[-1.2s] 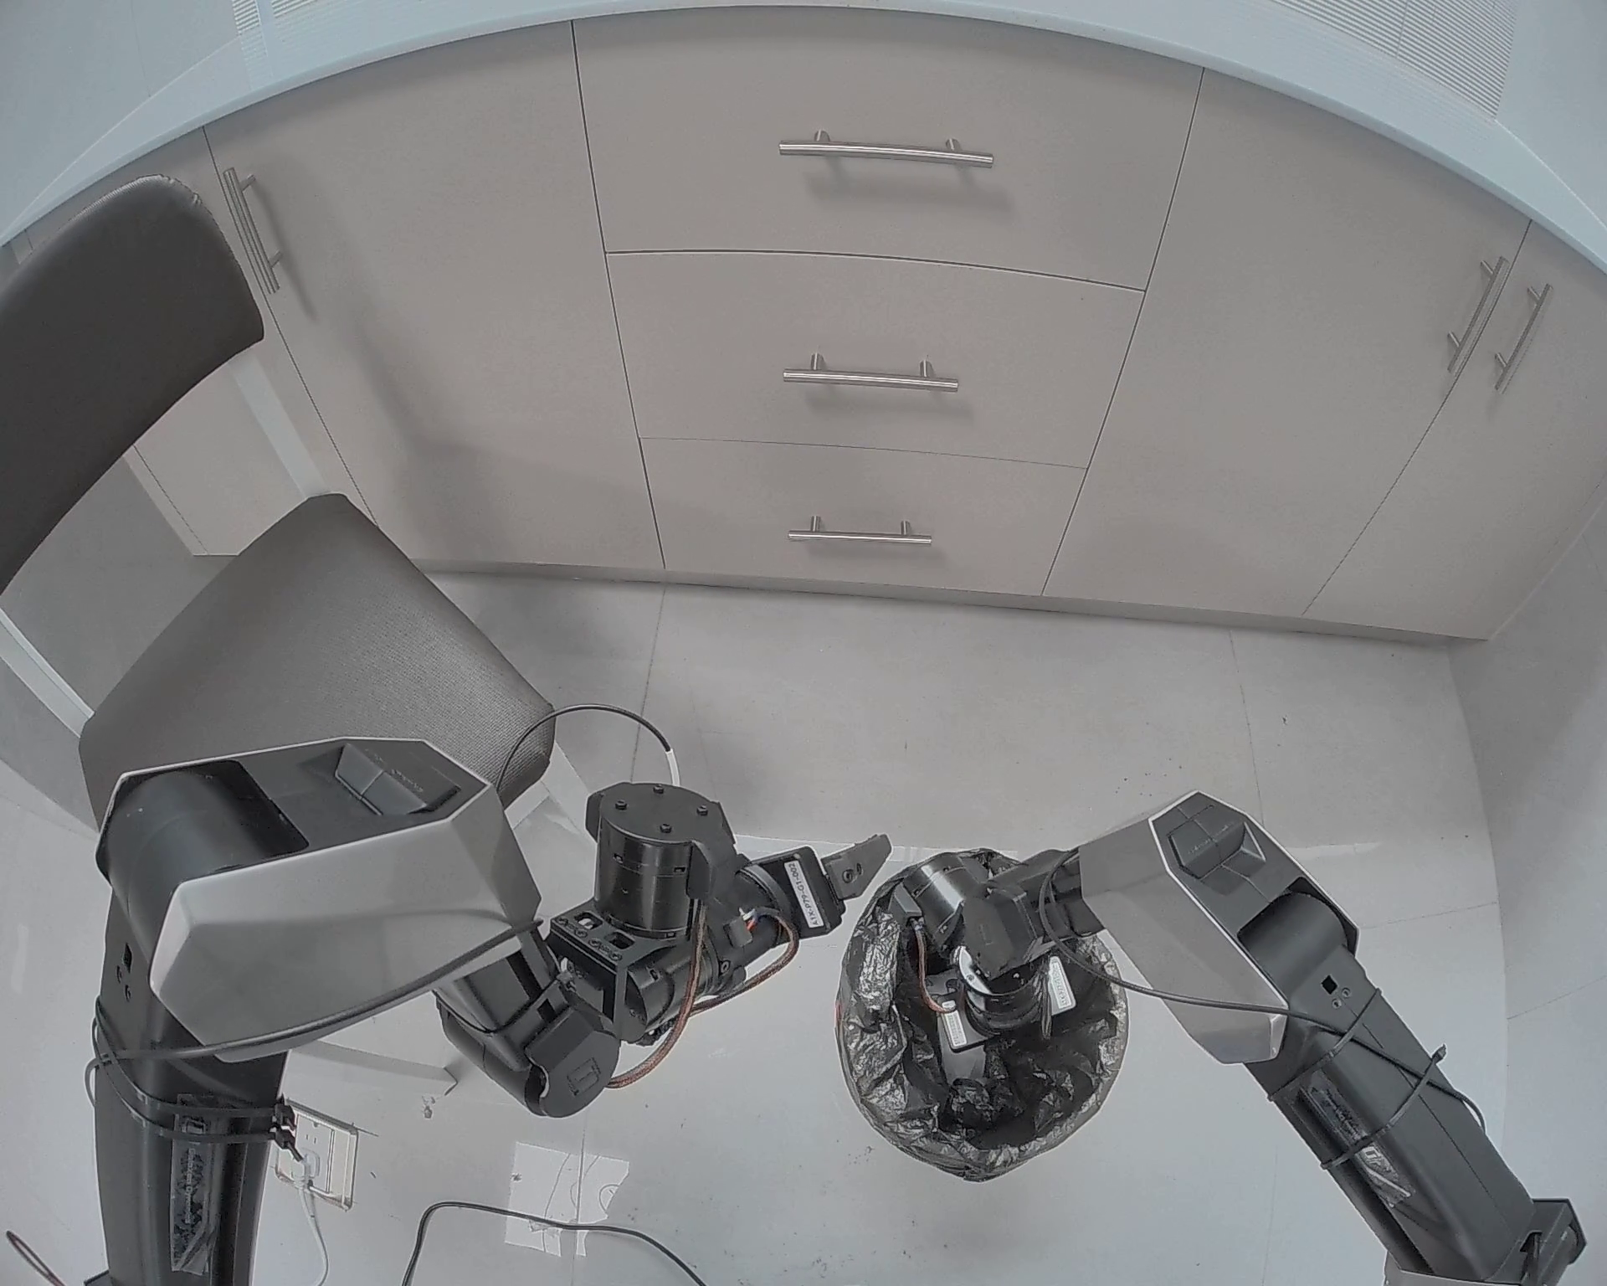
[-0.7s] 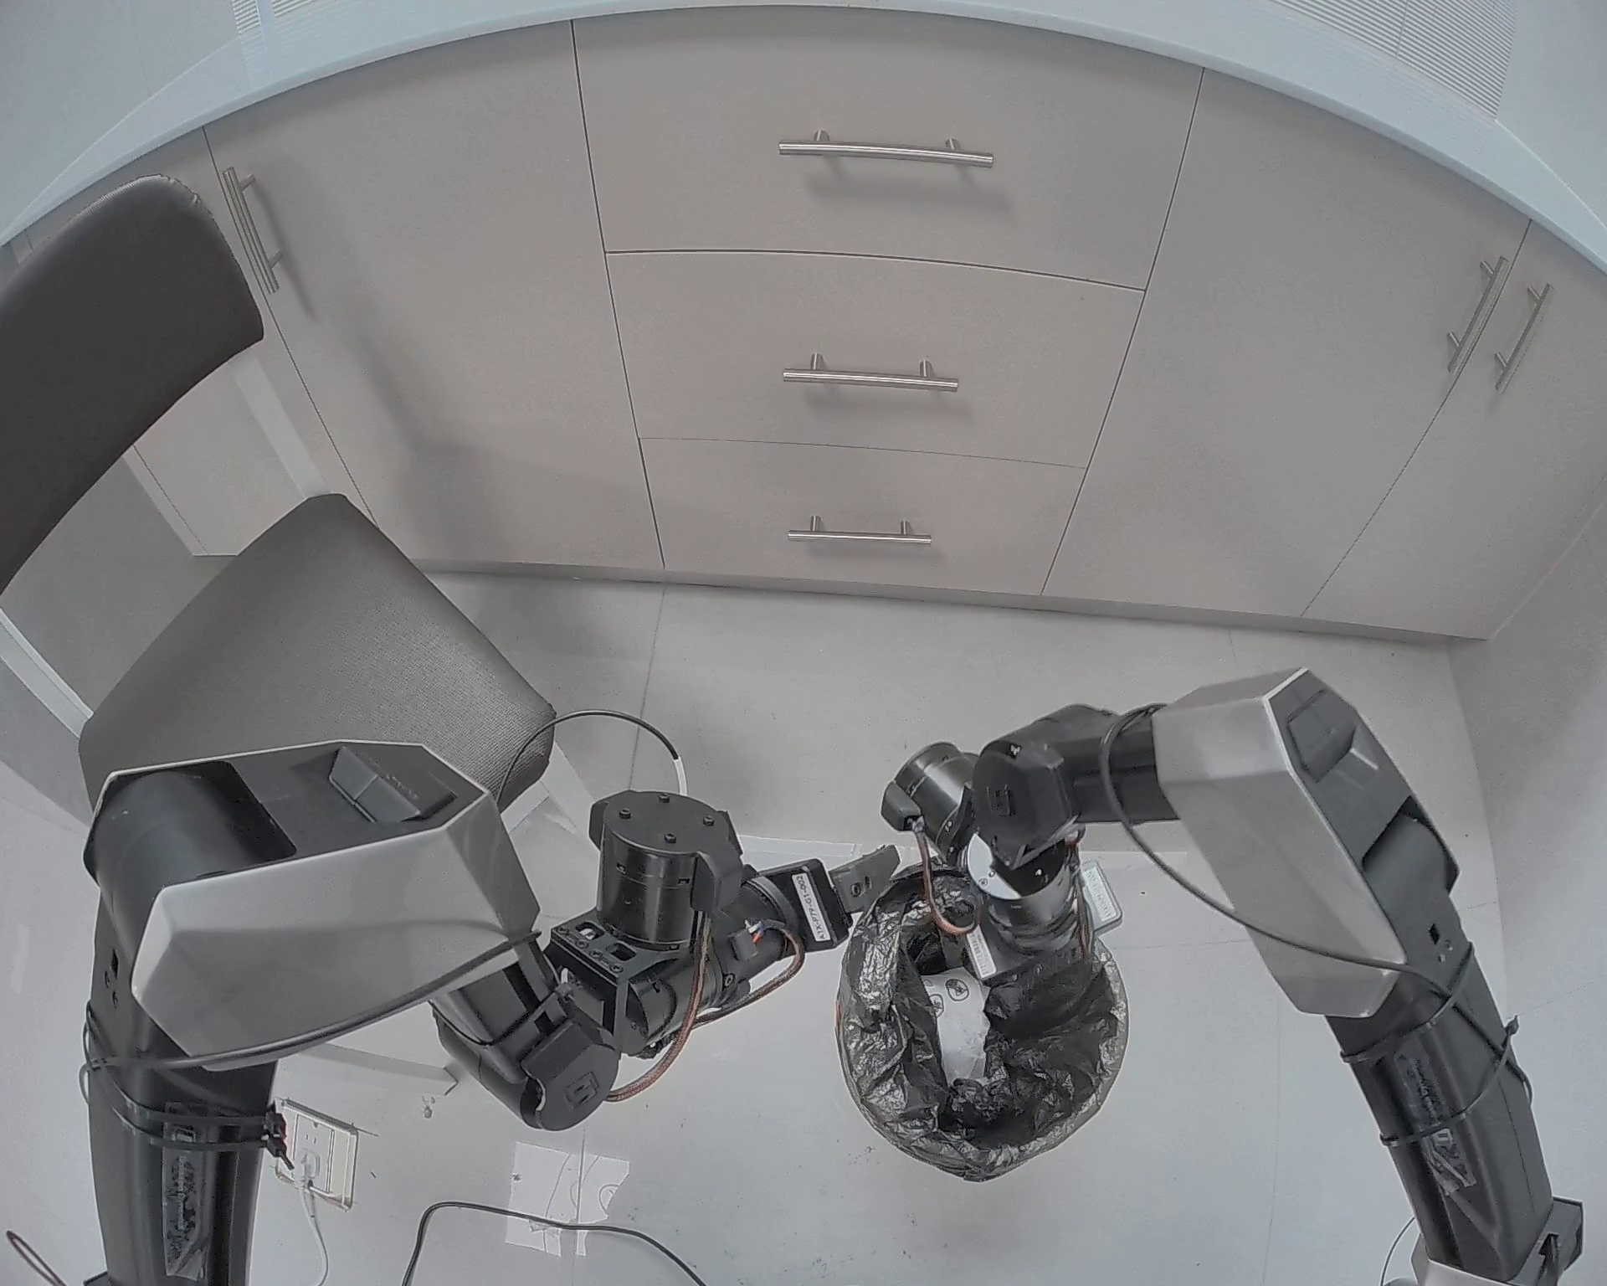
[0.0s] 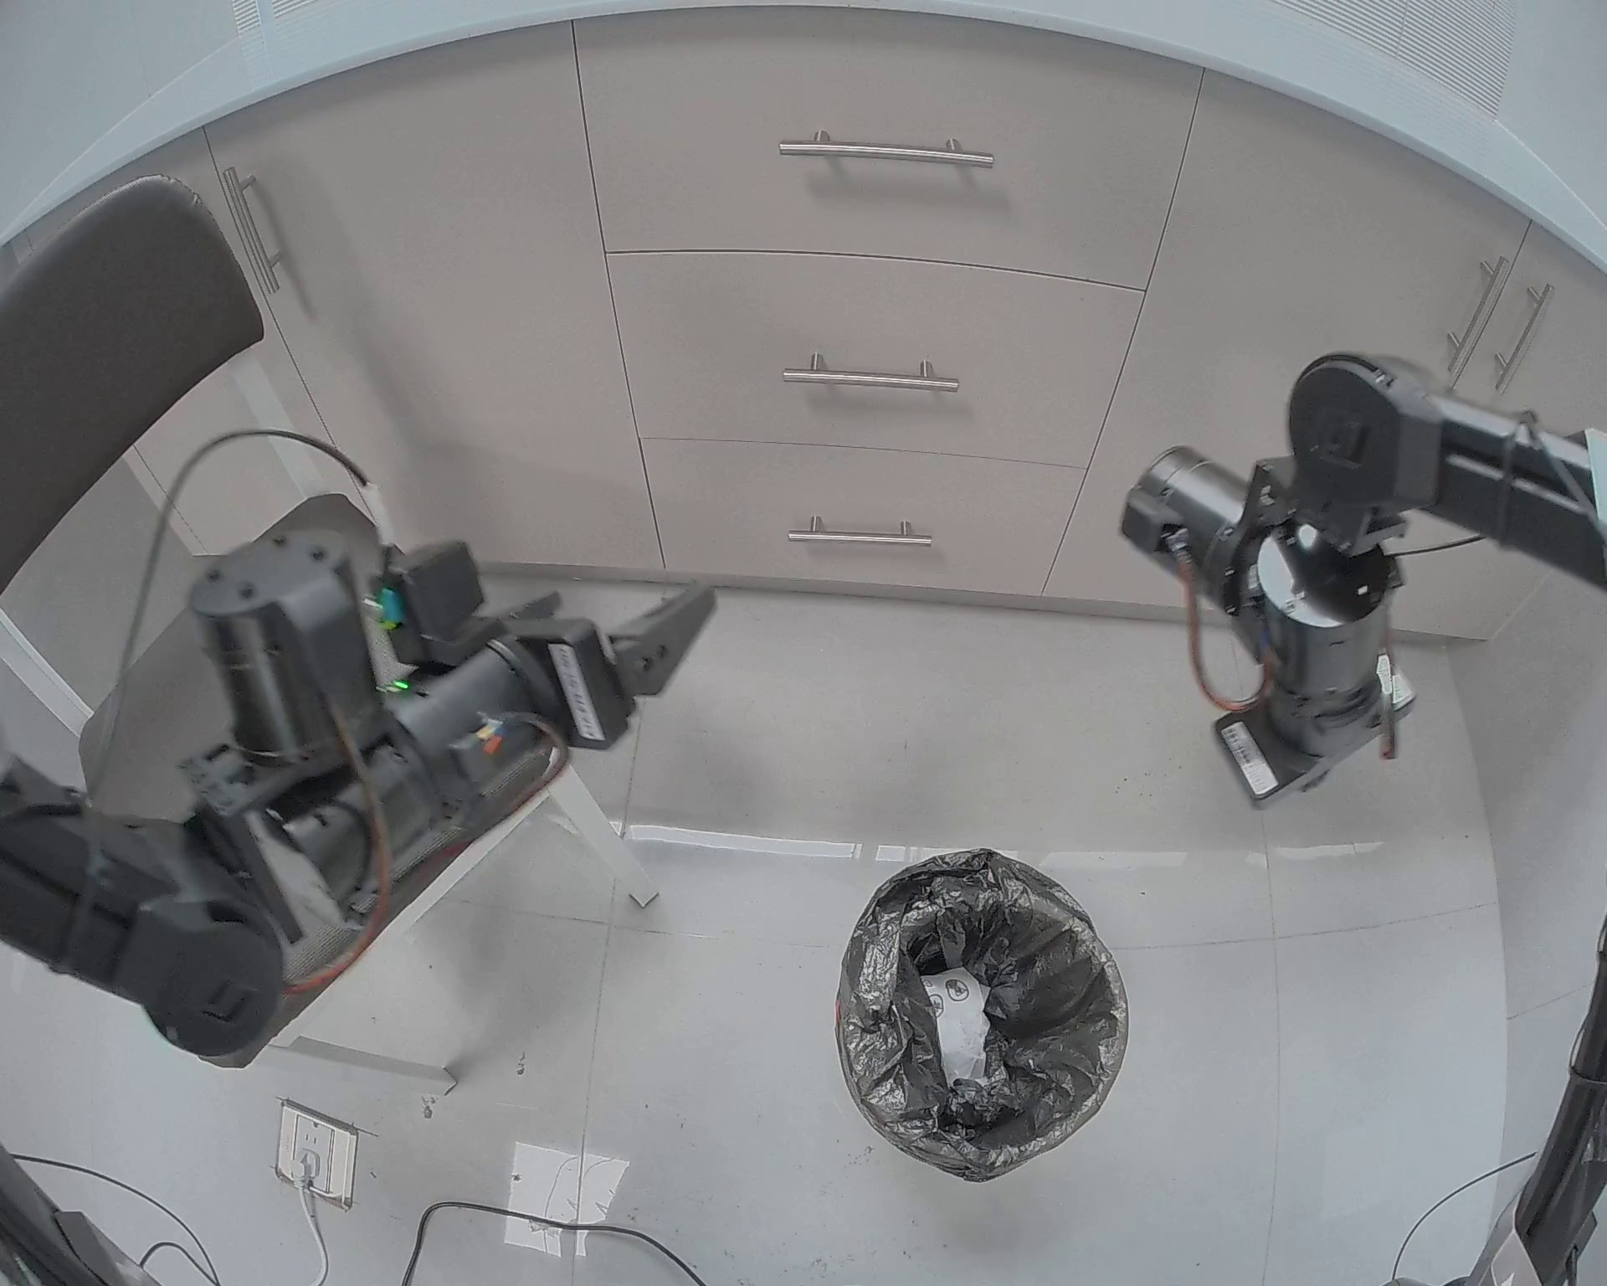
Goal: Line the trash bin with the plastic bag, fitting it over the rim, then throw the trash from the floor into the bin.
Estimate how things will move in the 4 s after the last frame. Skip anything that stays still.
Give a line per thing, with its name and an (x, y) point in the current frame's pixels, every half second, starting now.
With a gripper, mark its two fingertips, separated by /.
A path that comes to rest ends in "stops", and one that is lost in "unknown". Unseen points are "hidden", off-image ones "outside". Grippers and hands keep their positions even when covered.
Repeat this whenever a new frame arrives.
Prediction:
robot's left gripper: (554, 605)/(700, 598) (163, 573)/(282, 559) outside outside outside/(43, 1017) (37, 1060)/(138, 1096) (86, 1080)/(200, 1150) (72, 1079)/(184, 1136) (71, 1077)/(183, 1135)
robot's right gripper: (1310, 776)/(1315, 773) (1551, 690)/(1555, 688) outside outside outside outside outside outside (1552, 1057)/(1555, 1056)

